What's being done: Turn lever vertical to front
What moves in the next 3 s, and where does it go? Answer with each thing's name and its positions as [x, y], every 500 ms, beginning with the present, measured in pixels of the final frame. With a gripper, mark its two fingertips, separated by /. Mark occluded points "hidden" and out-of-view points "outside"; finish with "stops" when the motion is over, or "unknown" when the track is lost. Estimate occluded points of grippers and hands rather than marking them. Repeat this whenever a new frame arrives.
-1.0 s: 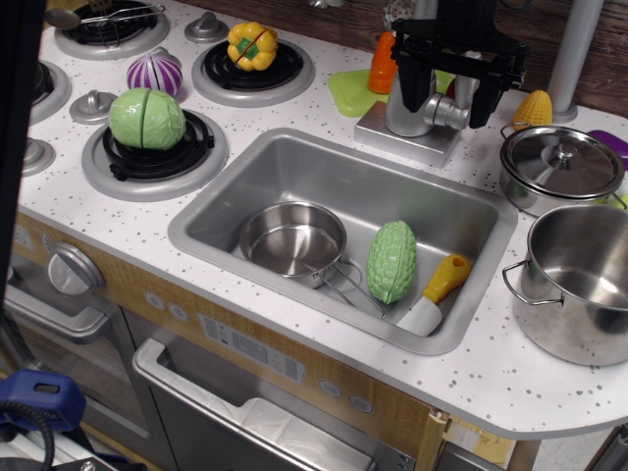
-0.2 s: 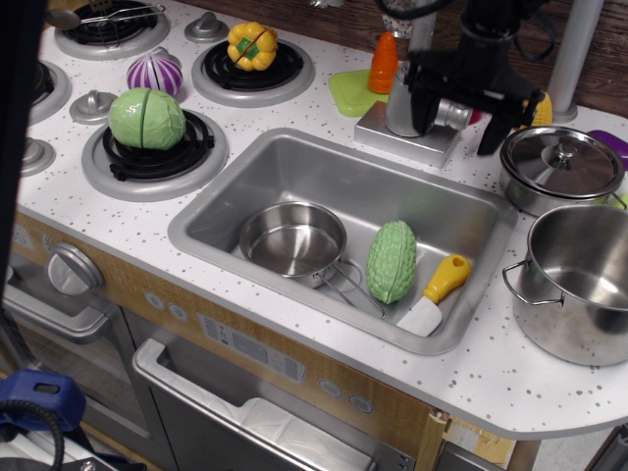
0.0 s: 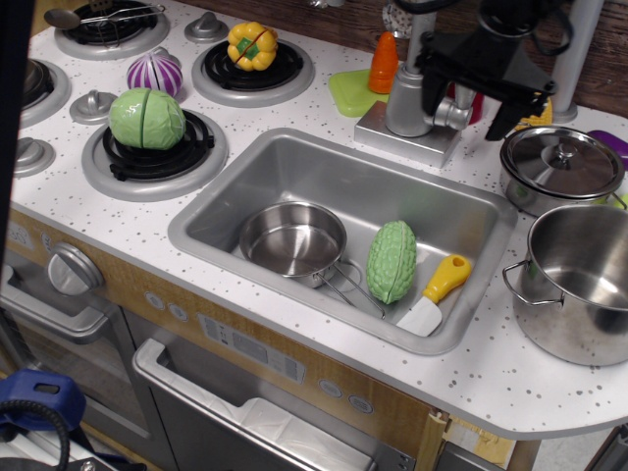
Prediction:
silver faucet lever: [462, 94] [462, 94] [462, 94] [462, 94] [459, 99] [452, 111] [446, 130]
black robot gripper: [429, 115]/[492, 139] [439, 89]/[500, 116] [430, 60]/[489, 85] [439, 72]/[484, 91] [444, 89]/[476, 100] [435, 111]/[468, 118] [428, 143]/[459, 149]

